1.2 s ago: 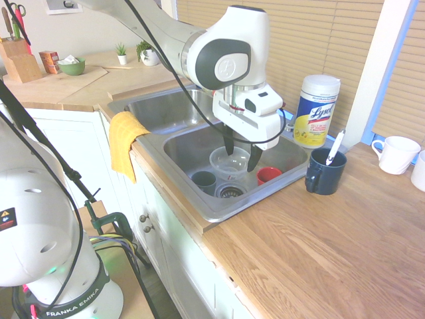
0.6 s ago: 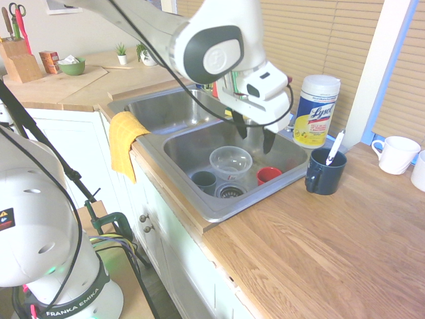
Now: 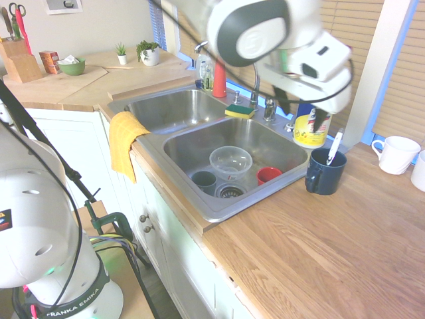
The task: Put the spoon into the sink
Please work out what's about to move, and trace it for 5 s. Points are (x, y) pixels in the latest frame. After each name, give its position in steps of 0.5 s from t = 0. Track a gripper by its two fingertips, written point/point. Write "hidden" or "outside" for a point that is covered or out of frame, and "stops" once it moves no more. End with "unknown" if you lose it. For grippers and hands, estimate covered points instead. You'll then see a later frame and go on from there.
white-handled spoon: (330, 160) (330, 160) (330, 160) (330, 160) (330, 160) (329, 159) (329, 154) (323, 130) (302, 128) (271, 146) (254, 163)
gripper: (314, 127)/(287, 112) (339, 142)/(312, 127) (353, 148)/(324, 135) (356, 151)/(326, 139) (349, 148)/(329, 140) (344, 145)/(329, 140) (338, 140)/(338, 140) (339, 114)/(339, 113) (315, 110)/(314, 110) (271, 127)/(270, 127) (259, 150)/(258, 150)

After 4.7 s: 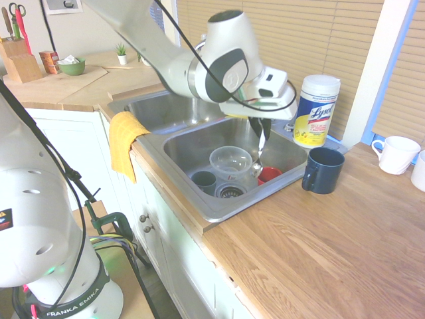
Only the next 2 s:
white-handled spoon: (260, 152) (251, 169) (249, 185) (250, 191) (252, 190)
gripper: (266, 134)/(265, 133) (254, 157)/(253, 157) (250, 170)/(249, 170) (251, 177)/(251, 177) (253, 175)/(251, 175)

